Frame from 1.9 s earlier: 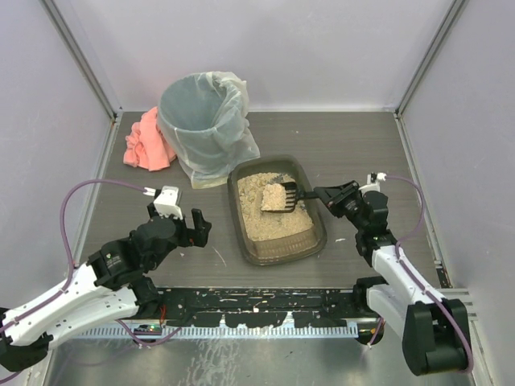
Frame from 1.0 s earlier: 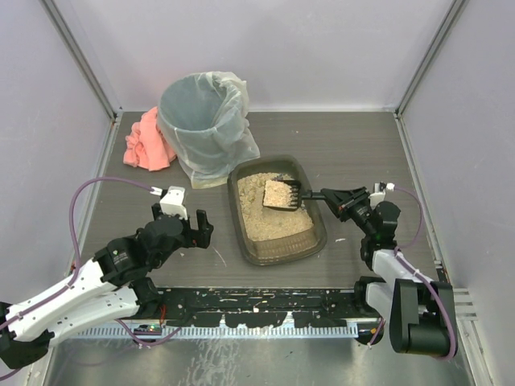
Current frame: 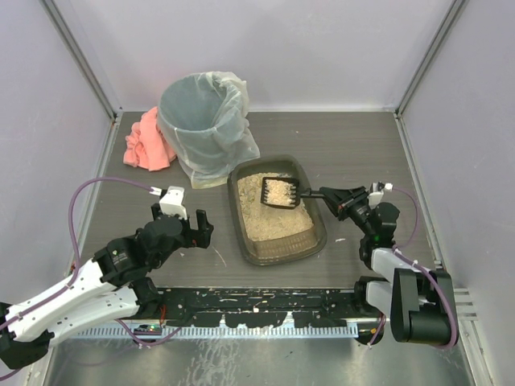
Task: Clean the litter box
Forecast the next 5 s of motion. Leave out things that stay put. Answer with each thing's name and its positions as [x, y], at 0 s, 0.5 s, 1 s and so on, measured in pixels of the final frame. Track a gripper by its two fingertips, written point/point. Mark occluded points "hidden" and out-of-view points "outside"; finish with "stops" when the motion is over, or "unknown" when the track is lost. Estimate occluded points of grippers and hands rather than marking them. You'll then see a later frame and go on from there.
black slotted litter scoop: [293, 193] [292, 190] [290, 190] [290, 190] [301, 176] [296, 183] [293, 181] [285, 184] [276, 184] [270, 189] [276, 194]
robot's right gripper: [322, 188]/[321, 191] [322, 185]/[321, 188] [320, 186]/[320, 188] [319, 181]/[319, 184] [322, 165]/[325, 167] [307, 167]/[311, 168] [297, 164]/[302, 164] [285, 167]/[290, 167] [279, 170]/[283, 171] [273, 179]/[276, 181] [290, 184]/[293, 186]

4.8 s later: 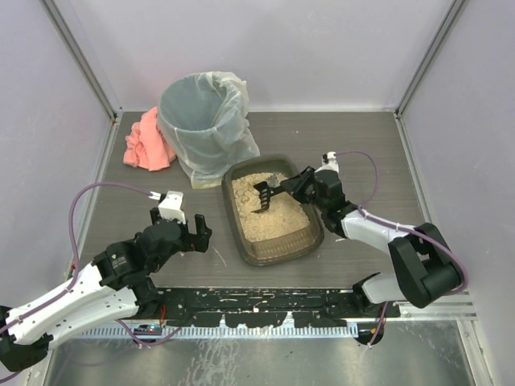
black slotted litter scoop: [273, 193] [282, 195] [287, 196] [289, 195] [291, 193] [289, 192] [287, 193] stops
robot's right gripper: [282, 183]/[285, 185] [304, 185]/[306, 188] [316, 190]/[317, 193] [316, 192]/[317, 195] [316, 188]/[316, 190] stops

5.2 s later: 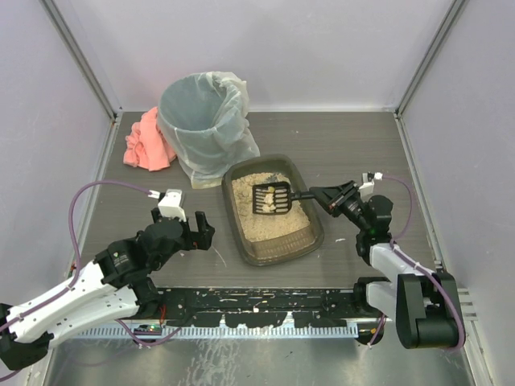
black slotted litter scoop: [285, 197] [285, 196] [288, 195] [291, 169] [273, 116] [240, 83] [223, 78] [213, 75] [206, 79] [267, 112] [295, 162]
robot's left gripper: [184, 225]/[213, 228] [184, 226]/[213, 229] [182, 228]/[210, 231] [179, 229]/[207, 233] [167, 223]/[197, 226] [161, 223]/[191, 225] [161, 223]/[190, 225] [162, 223]/[191, 225] [162, 224]/[192, 226] [173, 223]/[202, 226] [209, 209]/[237, 212]
robot's right gripper: [312, 188]/[312, 191] [312, 187]/[312, 190] [313, 188]/[314, 191] [319, 164]/[319, 166] [301, 110]/[301, 114] [264, 74]/[266, 77] [236, 68]/[240, 66] [219, 67]/[223, 63] [205, 78]/[209, 74] [268, 105]/[275, 102] [303, 161]/[308, 160]

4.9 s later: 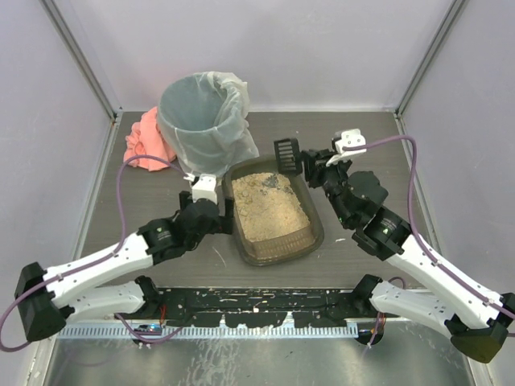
black slotted litter scoop: [295, 157] [296, 185] [292, 187] [294, 185] [289, 187] [281, 194] [273, 201] [267, 206] [266, 211] [270, 213] [274, 206]
robot's left gripper: [202, 210]/[232, 214] [225, 212]/[243, 214] [234, 210]/[238, 210] [232, 211]/[245, 213] [232, 214]/[242, 216] [232, 216]/[240, 218] [233, 216]/[239, 218] [233, 216]/[239, 218] [233, 216]/[240, 218] [226, 202]/[248, 208] [200, 196]/[226, 201]
robot's right gripper: [303, 151]/[309, 149] [301, 174]/[307, 174] [298, 175]/[304, 175] [297, 172]/[302, 172] [289, 167]/[294, 167] [285, 176]/[291, 176] [276, 190]/[281, 191] [273, 189]/[277, 191] [280, 197]/[283, 199] [289, 202]/[292, 205] [296, 192]/[298, 195]

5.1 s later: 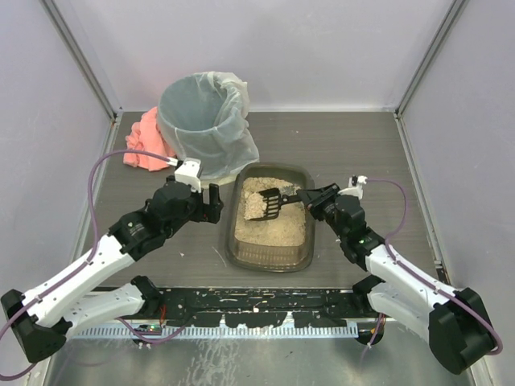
black slotted litter scoop: [275, 203] [290, 193] [296, 188] [294, 187] [292, 185] [294, 186] [294, 186] [289, 188] [281, 167] [258, 105] [238, 81]
robot's left gripper: [194, 197]/[221, 202] [186, 201]/[214, 206] [181, 203]/[208, 208] [181, 203]/[209, 209] [180, 204]/[209, 209] [180, 204]/[209, 209] [180, 204]/[209, 209] [177, 204]/[207, 209] [166, 214]/[197, 214] [169, 225]/[198, 223] [168, 225]/[197, 223]
robot's right gripper: [298, 191]/[300, 194] [314, 188]/[316, 191] [323, 179]/[323, 182] [324, 176]/[324, 179] [321, 175]/[321, 178] [319, 174]/[319, 177] [319, 177]/[319, 180] [318, 177]/[318, 180] [313, 165]/[313, 168] [289, 93]/[290, 96] [253, 62]/[256, 63]

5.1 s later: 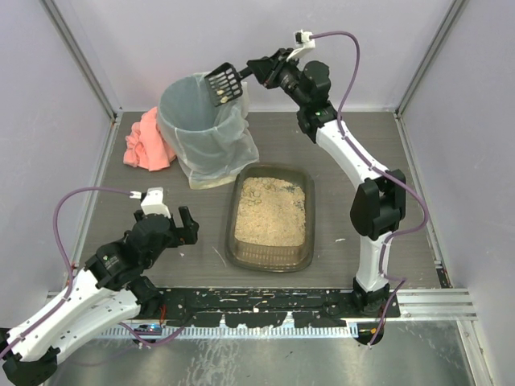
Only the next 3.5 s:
black slotted litter scoop: [233, 80] [218, 85] [237, 72] [278, 117] [287, 166] [284, 207] [279, 213] [277, 216]
robot's left gripper: [168, 226]/[196, 224] [165, 227]/[194, 225] [163, 228]/[192, 225] [163, 226]/[193, 224] [165, 224]/[195, 223] [166, 224]/[196, 223] [165, 226]/[194, 224] [156, 223]/[187, 220]
robot's right gripper: [247, 63]/[251, 63] [219, 76]/[223, 71] [242, 61]/[247, 57] [299, 101]/[305, 100] [306, 167]/[310, 168] [298, 190]/[302, 191] [298, 189]/[317, 194] [339, 187]/[369, 197]

